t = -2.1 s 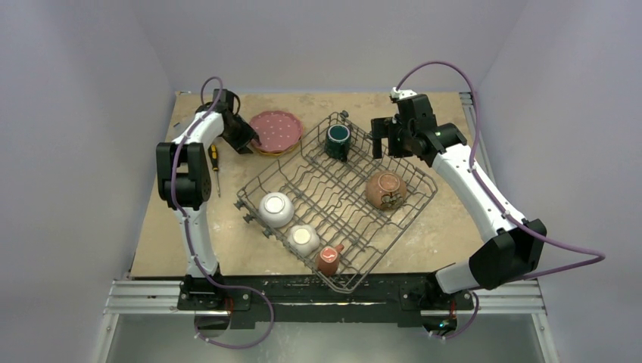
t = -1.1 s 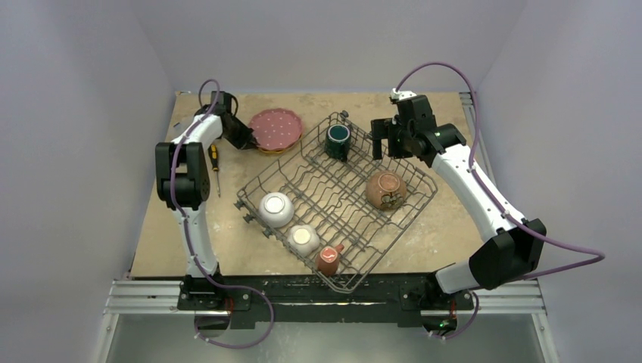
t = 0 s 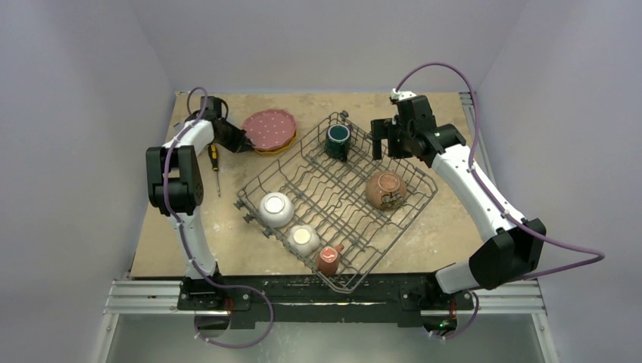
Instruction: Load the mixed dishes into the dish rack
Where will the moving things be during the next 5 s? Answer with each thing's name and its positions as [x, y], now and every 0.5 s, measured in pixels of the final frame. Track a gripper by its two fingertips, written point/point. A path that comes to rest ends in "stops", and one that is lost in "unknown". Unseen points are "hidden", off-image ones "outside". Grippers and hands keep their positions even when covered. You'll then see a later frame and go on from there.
pink dotted plate: [269, 129] [265, 116] [261, 98] [301, 126] [320, 158] [333, 181] [341, 188] [345, 187] [343, 184] [334, 179] [325, 175]
robot's left gripper: [254, 146]/[254, 146] [250, 135]/[250, 135] [244, 120]/[244, 120] [273, 142]/[273, 142] [289, 178]/[289, 178] [302, 194]/[302, 194] [278, 189]/[303, 189] [318, 190]/[334, 227] [342, 191]/[347, 219] [342, 195]/[343, 200] [335, 191]/[337, 197]
robot's right gripper: [375, 153]/[403, 150] [373, 155]/[402, 152] [370, 156]/[398, 153] [337, 143]/[358, 141] [336, 163]/[348, 173] [339, 187]/[341, 190] [348, 198]/[350, 202] [349, 190]/[352, 194] [352, 193]/[354, 197] [351, 190]/[354, 194] [350, 160]/[366, 179]

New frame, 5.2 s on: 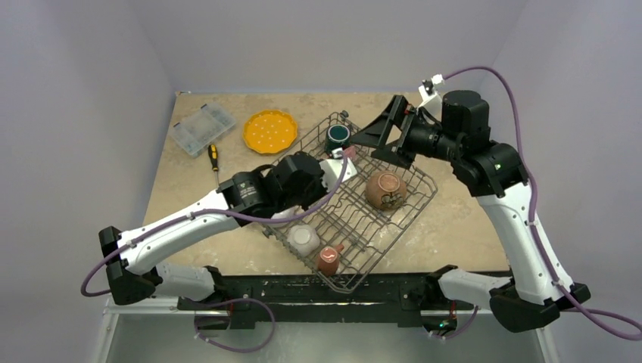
pink dotted plate: [321, 172] [311, 167] [313, 164] [311, 164] [311, 166] [313, 169] stops
robot's left gripper: [319, 184]/[322, 189] [310, 180]/[313, 183] [312, 167]/[315, 168] [309, 166]/[313, 168] [309, 168]/[312, 170] [311, 171]/[315, 174] [308, 167]/[324, 177] [285, 153]/[311, 165] [222, 165]/[248, 147] [235, 174]/[244, 147] [240, 171]/[245, 150]
robot's right gripper: [353, 139]/[371, 153] [358, 131]/[380, 142] [363, 129]/[385, 142] [365, 129]/[386, 142] [364, 132]/[386, 145] [364, 132]/[385, 145] [366, 138]/[386, 151] [372, 149]/[391, 162] [369, 147]/[387, 161] [357, 129]/[377, 145] [378, 87]/[399, 103]

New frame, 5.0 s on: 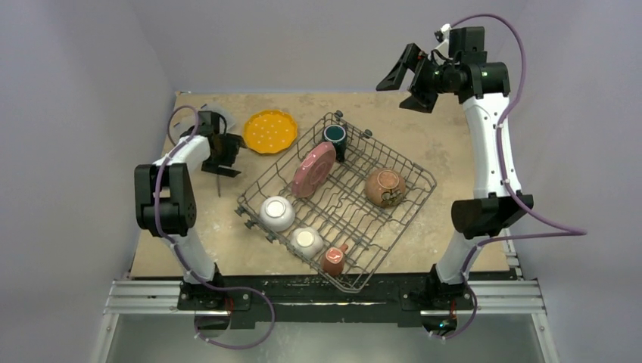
yellow dotted plate: [271, 132] [271, 132] [271, 132] [271, 130] [267, 126] [265, 109] [272, 99] [298, 96] [333, 93] [356, 135] [367, 150]
robot's left gripper: [240, 171]/[245, 150] [254, 156]/[258, 141] [256, 153]/[258, 147] [258, 150]/[258, 150] [256, 146]/[256, 146] [254, 128]/[254, 128] [259, 122]/[259, 122] [278, 109]/[278, 109] [311, 119]/[311, 119] [328, 157]/[328, 157] [338, 170]/[338, 170]
robot's right gripper: [378, 88]/[399, 104] [394, 85]/[413, 102] [410, 88]/[428, 106] [410, 89]/[428, 106] [409, 89]/[427, 107] [408, 92]/[425, 109] [405, 93]/[422, 111] [366, 101]/[382, 115] [358, 108]/[373, 123] [364, 134]/[373, 146] [372, 156]/[374, 159]

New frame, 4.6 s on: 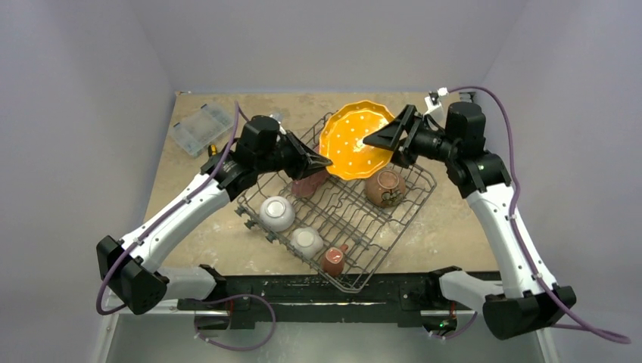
yellow dotted plate: [358, 140] [368, 151] [368, 157] [369, 160] [370, 160] [370, 155] [357, 162] [333, 169] [328, 179] [333, 186] [338, 187]
robot's left gripper: [330, 162]/[330, 162] [337, 171]/[337, 171] [315, 169]/[328, 161] [332, 185]/[344, 215] [361, 175]/[364, 200] [369, 179]/[369, 183] [366, 182]/[367, 188] [332, 174]/[335, 178] [330, 180]/[333, 182] [337, 179]/[341, 180] [342, 178]/[345, 179]
robot's right gripper: [365, 140]/[373, 151] [372, 157]/[374, 160] [373, 162]/[374, 167] [375, 166]/[376, 170] [376, 166]/[377, 171] [375, 162]/[377, 166] [369, 152]/[375, 170] [370, 135]/[382, 154] [369, 141]/[384, 159] [372, 145]/[387, 163] [373, 148]/[388, 165]

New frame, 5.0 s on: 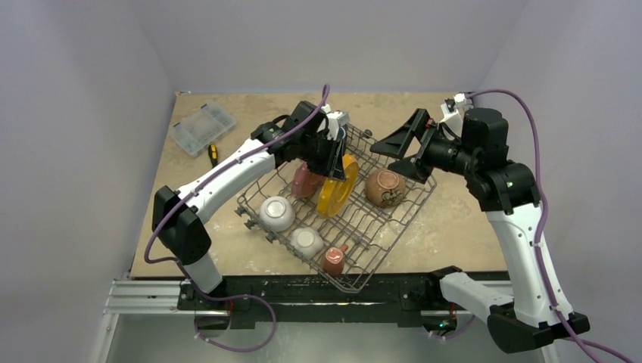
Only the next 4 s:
robot's left gripper: [342, 178]/[345, 179] [344, 177]/[347, 177] [347, 175]/[350, 176] [345, 180]/[349, 181] [346, 184]/[350, 185] [347, 186]/[353, 187] [344, 185]/[356, 188] [330, 165]/[352, 173] [229, 91]/[263, 105]
robot's right gripper: [373, 148]/[388, 165] [372, 147]/[387, 165] [372, 147]/[387, 165] [372, 147]/[387, 165] [372, 148]/[387, 166] [373, 150]/[388, 167] [375, 152]/[390, 169] [388, 147]/[406, 160] [486, 136]/[514, 142]

